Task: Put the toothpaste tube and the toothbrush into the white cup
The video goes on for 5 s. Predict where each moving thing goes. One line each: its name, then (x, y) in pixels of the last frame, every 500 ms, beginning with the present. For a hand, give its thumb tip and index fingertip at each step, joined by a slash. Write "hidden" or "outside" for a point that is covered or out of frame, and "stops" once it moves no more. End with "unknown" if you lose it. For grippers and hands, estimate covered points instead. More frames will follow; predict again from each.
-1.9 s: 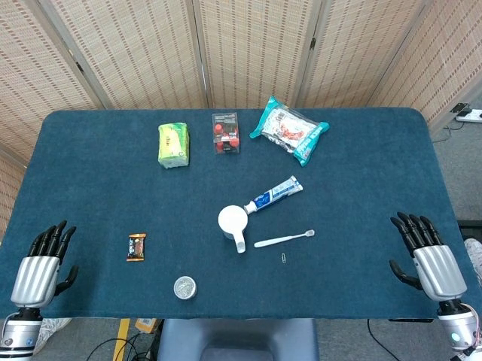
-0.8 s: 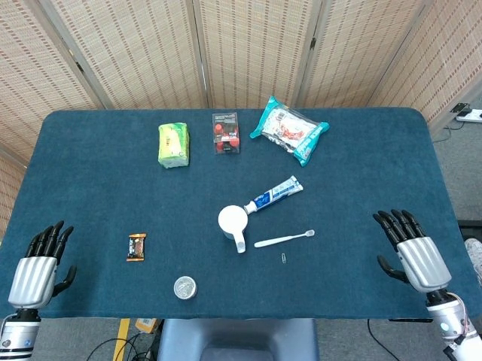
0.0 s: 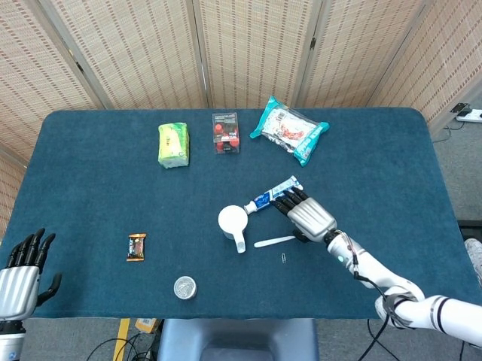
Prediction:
blue and white toothpaste tube: (275, 195) (275, 195) (275, 195) (278, 196) (278, 197) (278, 197) (278, 197) (278, 201) (295, 214) (304, 222) (304, 222)
left robot hand: (59, 274)/(55, 234) (50, 275)/(44, 235) (44, 276)/(37, 237) (45, 278)/(38, 238) (47, 278)/(40, 239) (47, 278)/(41, 240) (48, 277)/(42, 239) (50, 277)/(45, 238) (54, 276)/(50, 238) stops
right robot hand: (294, 232)/(271, 202) (271, 214)/(251, 194) (261, 208)/(245, 196) (264, 205)/(254, 196) (261, 206)/(249, 197) (262, 208)/(252, 195) (262, 208)/(255, 192) (276, 205)/(273, 192) (304, 214)/(295, 189) (316, 216)/(307, 176) (313, 234)/(304, 202)

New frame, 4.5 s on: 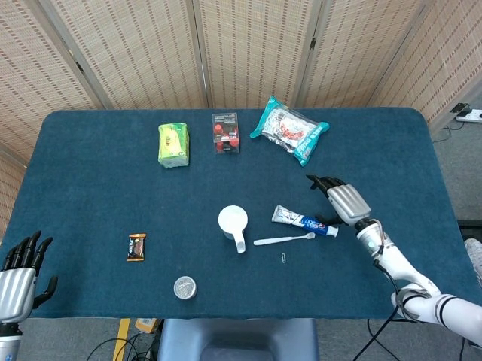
blue and white toothpaste tube: (304, 222) (304, 222) (299, 214) (295, 207) (295, 207) (295, 207) (295, 205) (288, 198) (250, 200) (223, 205) (223, 206)
left robot hand: (56, 277)/(52, 238) (56, 278)/(53, 239) (55, 278)/(51, 240) (53, 280)/(49, 241) (51, 281)/(47, 242) (49, 281)/(44, 242) (47, 282)/(43, 243) (50, 279)/(45, 240) (46, 280)/(41, 241) (42, 282)/(36, 243) (39, 284)/(34, 244)
right robot hand: (316, 216)/(307, 176) (313, 234)/(304, 202) (306, 221)/(298, 190) (298, 211)/(290, 183) (291, 214)/(282, 189) (285, 216)/(276, 194) (284, 211)/(279, 194) (282, 204)/(280, 188) (246, 208)/(247, 190) (219, 211)/(218, 196) (218, 211)/(218, 196)

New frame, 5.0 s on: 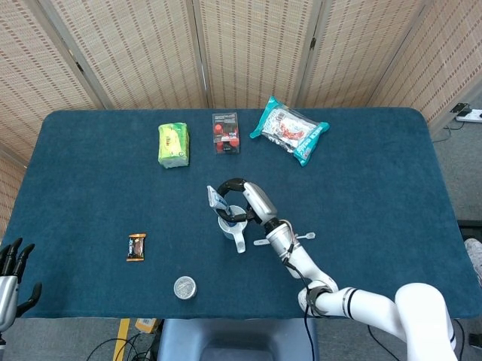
blue and white toothpaste tube: (223, 206) (224, 213) (229, 214) (236, 219) stops
left robot hand: (39, 284)/(34, 244) (43, 284)/(38, 244) (45, 284)/(41, 244) (49, 281)/(46, 242) (53, 280)/(50, 241) (52, 281)/(49, 242) (50, 282)/(46, 243) (47, 284)/(44, 244) (46, 285)/(42, 246) (49, 284)/(45, 245) (50, 284)/(46, 245)
right robot hand: (218, 211)/(218, 196) (221, 219)/(221, 202) (228, 220)/(222, 191) (256, 208)/(250, 182) (285, 215)/(278, 193) (292, 236)/(284, 218) (281, 246)/(271, 231) (269, 246)/(257, 235) (266, 251)/(255, 243) (279, 262)/(267, 253) (295, 251)/(285, 240)

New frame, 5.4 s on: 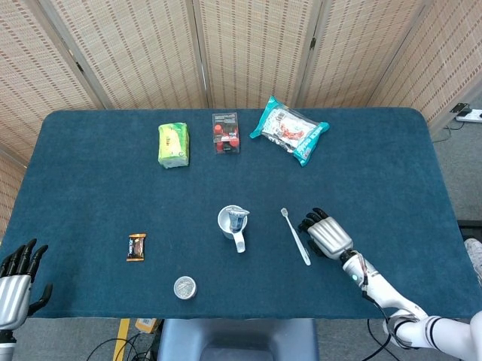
white toothbrush: (296, 237) (290, 240) (276, 253) (276, 253) (275, 249) (275, 245) (276, 247) (276, 247) (276, 247) (276, 247) (280, 236)
right robot hand: (309, 242)/(298, 229) (292, 247)/(282, 236) (282, 264)/(269, 251) (289, 263)/(275, 238) (286, 250)/(274, 227) (280, 249)/(268, 230) (275, 253)/(264, 238) (273, 252)/(263, 240) (272, 252)/(262, 242) (273, 253)/(264, 241) (277, 240)/(272, 228)

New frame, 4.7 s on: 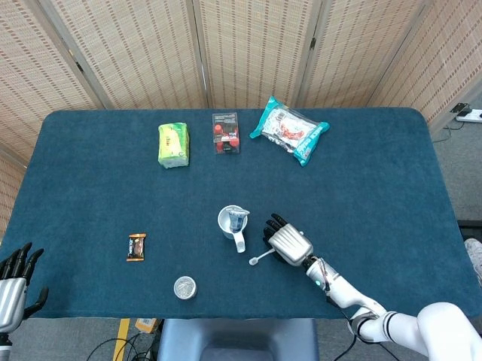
white toothbrush: (276, 247) (283, 229) (274, 215) (254, 205) (244, 198) (233, 196) (233, 202) (227, 209) (223, 221) stops
left robot hand: (47, 288)/(43, 249) (49, 287)/(46, 249) (50, 286)/(47, 247) (48, 287)/(46, 247) (46, 287)/(43, 248) (44, 288)/(41, 249) (44, 289)/(41, 250) (45, 289)/(42, 250) (47, 287)/(43, 248) (54, 282)/(52, 243) (64, 276)/(61, 238)
right robot hand: (273, 253)/(264, 241) (279, 231)/(277, 220) (273, 219)/(273, 210) (254, 208)/(254, 200) (242, 197)/(242, 190) (233, 198)/(233, 190) (232, 201)/(233, 194) (234, 204)/(227, 185) (251, 199)/(242, 180) (302, 210)/(292, 190) (360, 236)/(351, 214)

